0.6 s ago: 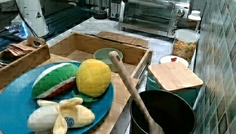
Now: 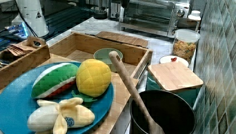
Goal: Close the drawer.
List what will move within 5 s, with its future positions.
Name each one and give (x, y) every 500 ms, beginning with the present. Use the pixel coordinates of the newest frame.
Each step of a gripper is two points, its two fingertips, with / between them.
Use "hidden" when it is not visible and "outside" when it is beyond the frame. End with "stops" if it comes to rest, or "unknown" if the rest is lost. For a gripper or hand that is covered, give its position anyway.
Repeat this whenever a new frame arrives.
wooden drawer with black handle: (101, 59) (101, 59) (101, 59) (101, 59) (101, 59) (101, 59) (101, 59) (100, 60) (97, 63) (86, 73) hidden
light green bowl: (108, 59) (108, 59) (108, 59) (108, 59) (108, 59) (108, 59) (108, 59) (107, 60) (105, 62) (98, 68) hidden
black robot gripper: (124, 8)/(126, 7) (125, 10)/(127, 9) (126, 12)/(128, 11) (127, 18)/(129, 17) (128, 27)/(130, 26) (128, 35)/(130, 34) (122, 41)/(124, 40) (116, 44)/(119, 43) (111, 46)/(113, 45) (102, 54)/(104, 53) (94, 60)/(96, 60)

